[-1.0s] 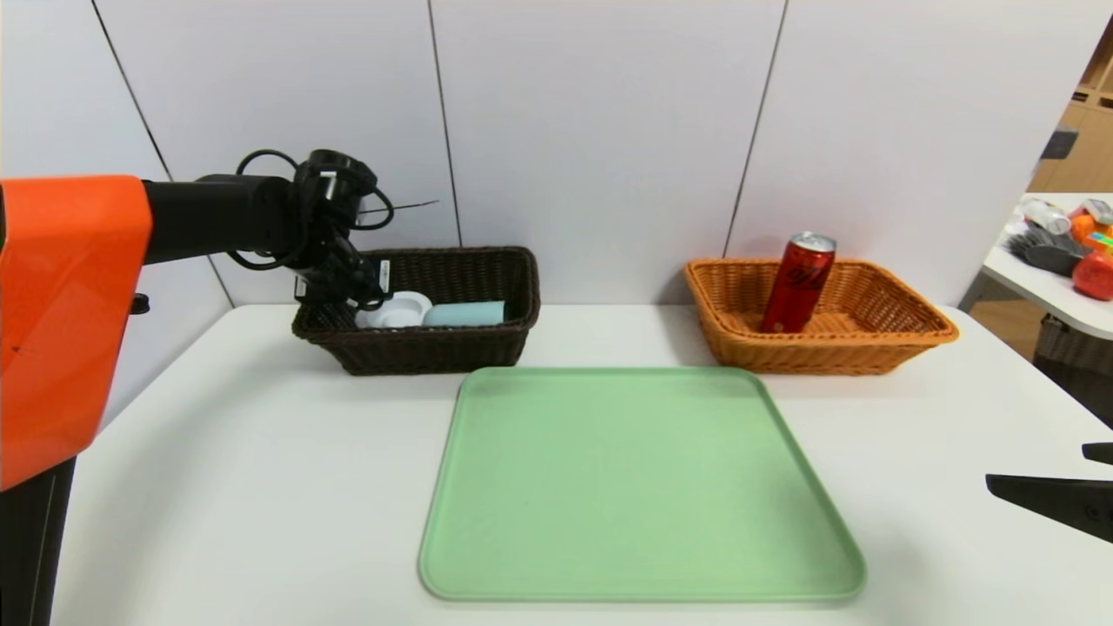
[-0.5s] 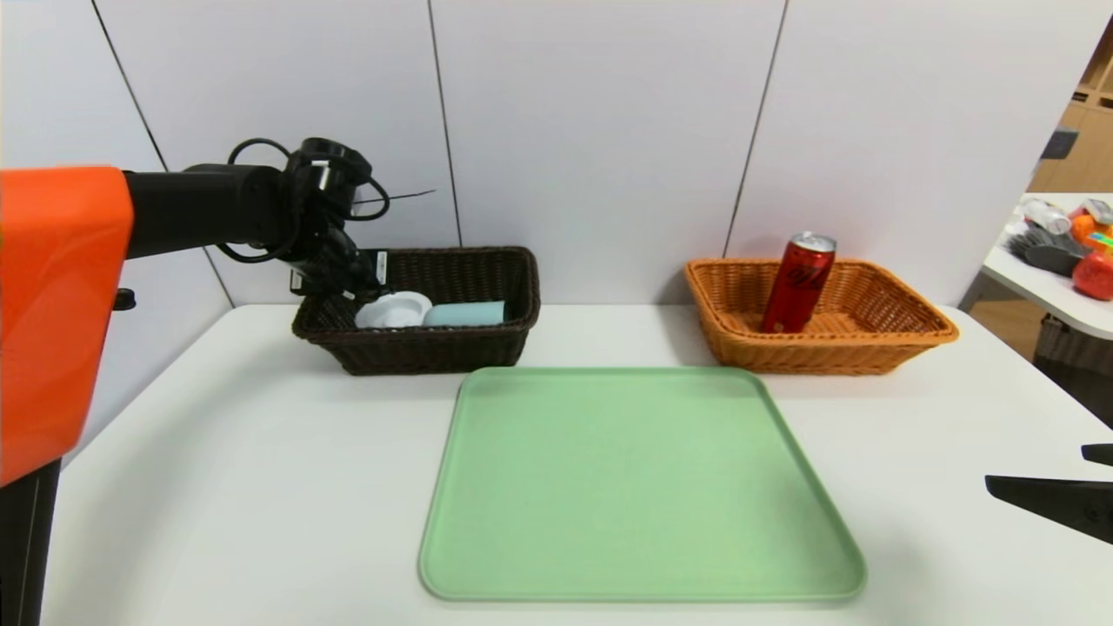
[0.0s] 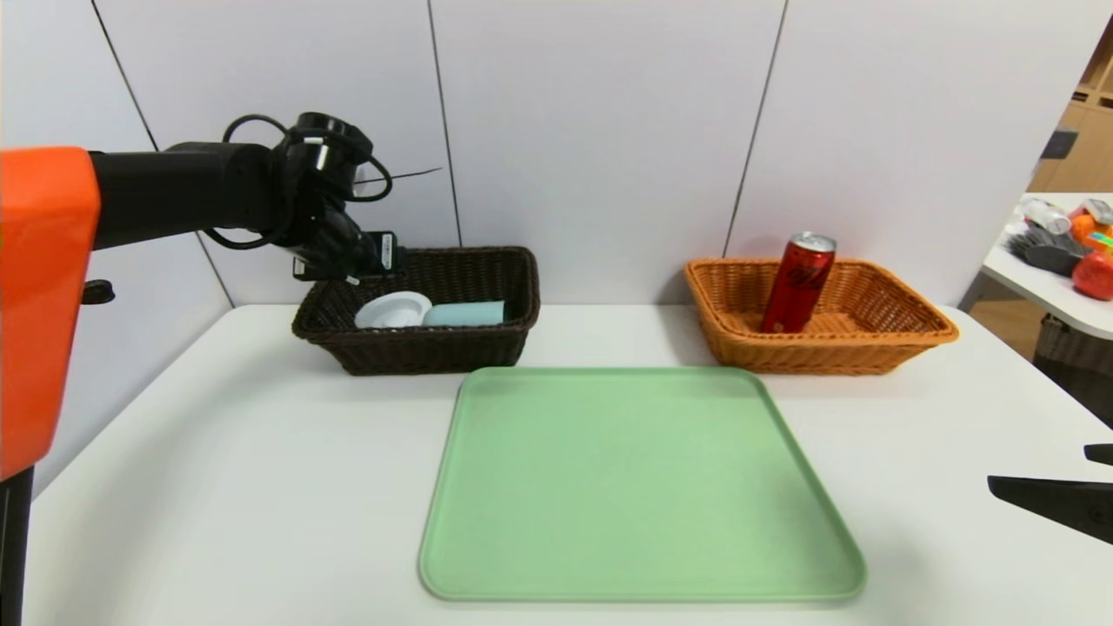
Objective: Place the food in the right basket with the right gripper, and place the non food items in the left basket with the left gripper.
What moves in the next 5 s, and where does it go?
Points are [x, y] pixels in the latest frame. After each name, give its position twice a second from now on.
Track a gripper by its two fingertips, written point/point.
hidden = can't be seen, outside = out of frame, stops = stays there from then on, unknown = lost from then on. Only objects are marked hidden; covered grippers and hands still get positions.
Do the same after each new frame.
robot's left gripper: [334, 262]/[402, 259] [349, 212]/[430, 210] [274, 203]/[383, 212] [21, 252]/[174, 263] outside outside outside outside outside outside outside
robot's right gripper: [1009, 464]/outside [1013, 468]/outside [1006, 446]/outside [1022, 446]/outside [1080, 477]/outside outside outside outside outside outside outside

